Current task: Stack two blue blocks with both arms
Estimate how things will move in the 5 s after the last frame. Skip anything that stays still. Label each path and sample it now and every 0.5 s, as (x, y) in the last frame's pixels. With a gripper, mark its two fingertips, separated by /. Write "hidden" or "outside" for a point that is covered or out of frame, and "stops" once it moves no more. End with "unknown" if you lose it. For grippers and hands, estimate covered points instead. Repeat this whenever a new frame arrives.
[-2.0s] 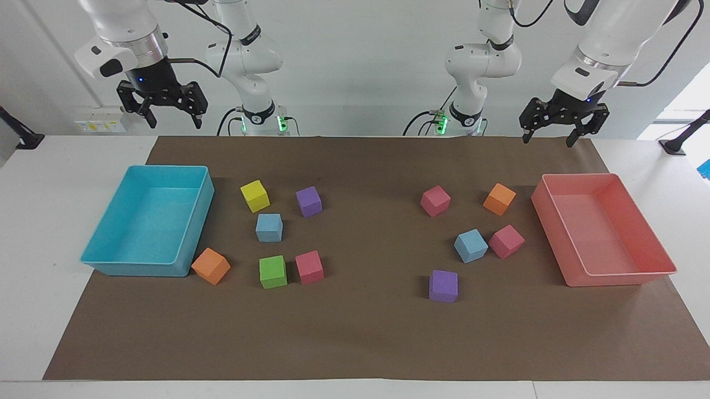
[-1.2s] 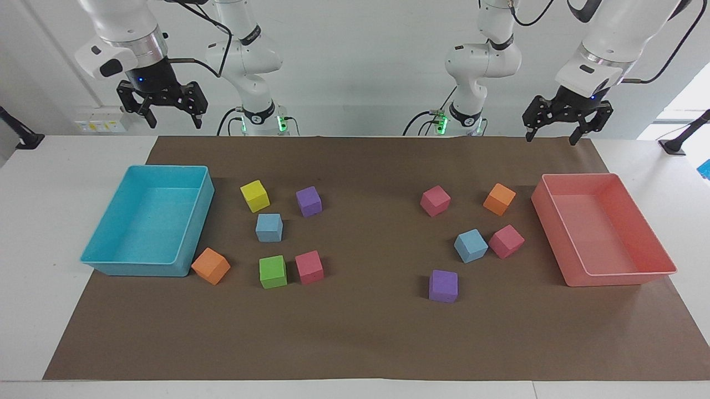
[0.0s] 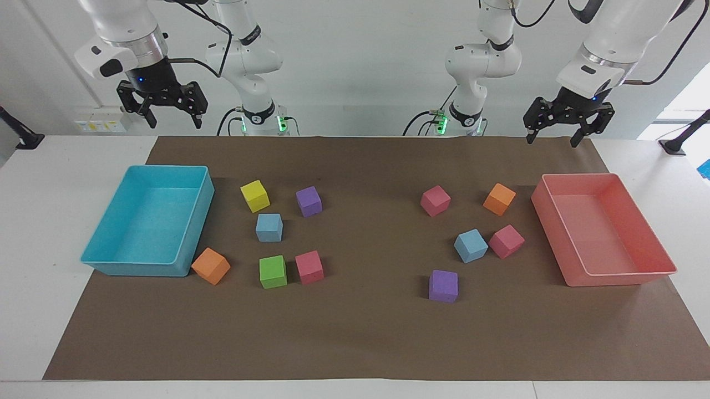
robot's right gripper: (155, 125)/(197, 126) (157, 126)/(199, 126) (169, 134)/(210, 133) (181, 148)/(221, 146) (208, 171)/(245, 170) (234, 201)/(267, 201) (245, 217)/(275, 217) (248, 223)/(278, 223) (256, 227)/(285, 227) (258, 227)/(282, 227) (263, 228)/(281, 228)

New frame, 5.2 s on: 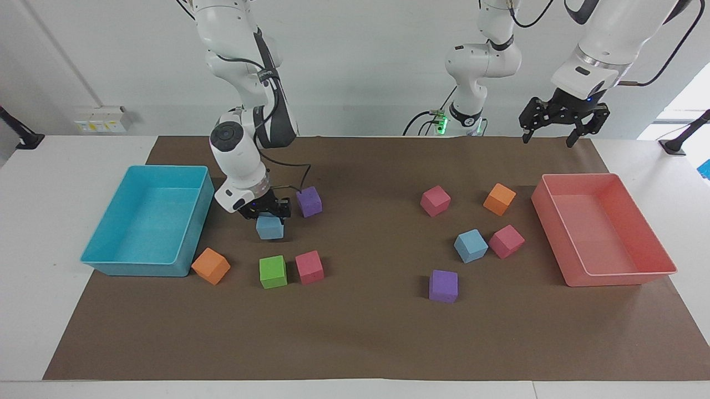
blue block: (270, 225) (270, 207) (297, 207) (341, 219) (369, 229) stops
robot's left gripper: (528, 141)/(569, 144) (528, 141)/(568, 144) (527, 141)/(568, 144) (527, 141)/(568, 144) (527, 141)/(568, 144) (527, 141)/(568, 144) (527, 141)/(568, 144) (527, 141)/(568, 144) (528, 142)/(569, 145) (527, 159)/(568, 162) (518, 187)/(557, 189)
robot's right gripper: (263, 224)/(282, 224) (255, 200)/(275, 199) (284, 205)/(305, 202) (335, 218)/(355, 217) (358, 229)/(377, 229) (367, 232)/(386, 232) (363, 233)/(382, 233) (362, 232)/(384, 232) (357, 222)/(388, 221) (335, 220)/(368, 218) (326, 230)/(356, 218)

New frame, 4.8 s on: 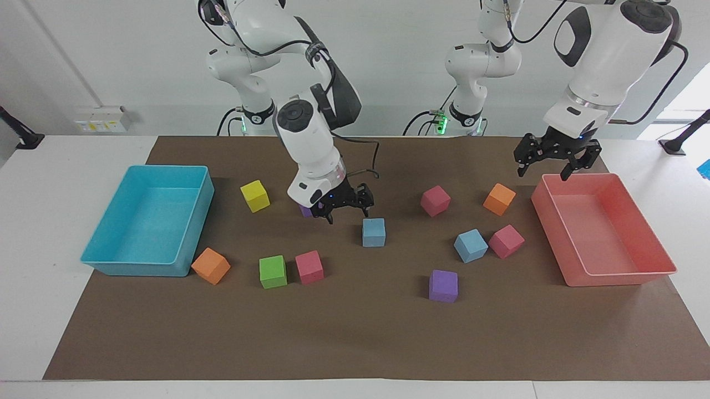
blue block: (470, 246) (470, 246) (470, 246) (470, 246) (470, 246) (470, 245) (467, 239) (454, 229) (421, 222) (393, 219) (378, 218)
robot's left gripper: (523, 175)/(563, 179) (505, 200)/(543, 202) (481, 229)/(514, 227) (470, 247)/(500, 243) (464, 249)/(493, 245) (459, 248)/(482, 244) (458, 243)/(476, 241) (447, 229)/(467, 228) (414, 219)/(433, 220) (382, 218)/(401, 219) (368, 217)/(387, 218)
robot's right gripper: (332, 223)/(364, 216) (327, 232)/(352, 219) (341, 231)/(344, 229) (345, 233)/(345, 233) stops

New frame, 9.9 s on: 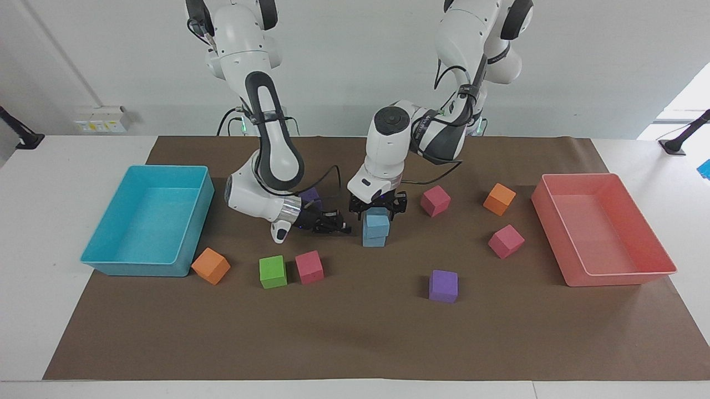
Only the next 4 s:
robot's left gripper: (360, 220)/(390, 220) (370, 208)/(403, 208) (435, 171)/(470, 170) (494, 163)/(531, 162) (533, 143)/(572, 143) (528, 135)/(567, 138) (527, 134)/(566, 137) (531, 136)/(571, 137) (532, 136)/(571, 138)
robot's right gripper: (349, 232)/(350, 232) (349, 232)/(350, 232) (342, 234)/(342, 233) (308, 236)/(311, 235) (257, 232)/(283, 223) (209, 208)/(246, 201) (169, 172)/(207, 168) (151, 138)/(192, 135) (153, 129)/(195, 126)

